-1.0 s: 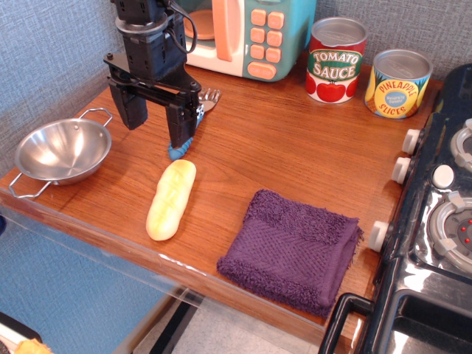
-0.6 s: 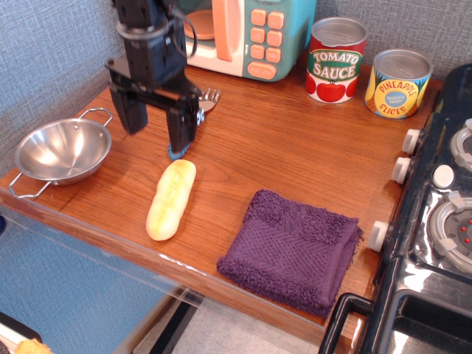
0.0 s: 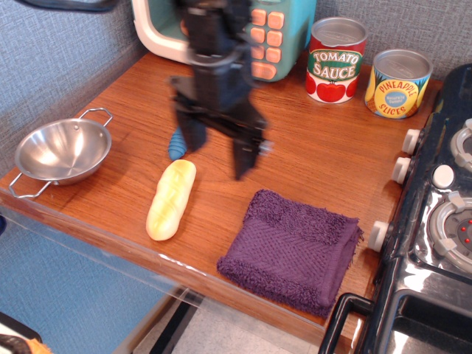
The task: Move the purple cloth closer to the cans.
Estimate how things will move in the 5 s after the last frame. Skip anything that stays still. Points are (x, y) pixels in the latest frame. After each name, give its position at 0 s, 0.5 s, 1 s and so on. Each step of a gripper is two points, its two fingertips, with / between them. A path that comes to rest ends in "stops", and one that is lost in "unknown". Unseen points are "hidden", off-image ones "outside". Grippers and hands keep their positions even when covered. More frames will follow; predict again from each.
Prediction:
purple cloth: (292, 250) (292, 250) (292, 250) (296, 246) (301, 242) (309, 224) (318, 183) (325, 149) (329, 132) stops
black robot gripper: (194, 150)/(240, 177) (239, 189)/(291, 222) (257, 237)/(314, 272) (262, 239)/(316, 273) (267, 240)/(318, 274) (275, 224)/(327, 255) (288, 185)/(337, 208) (297, 151)/(344, 169) (304, 134)/(350, 149) (306, 126)/(353, 140) (316, 91)/(369, 104)

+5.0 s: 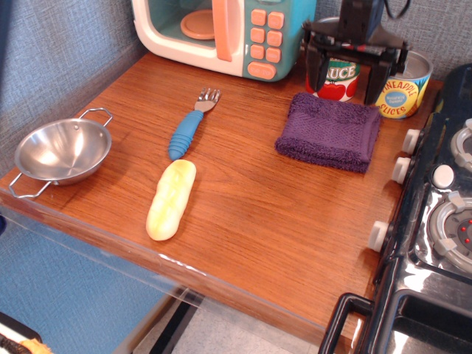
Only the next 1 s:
black robot gripper: (316, 91)/(369, 104) (272, 108)/(330, 123) (230, 133)/(290, 150)

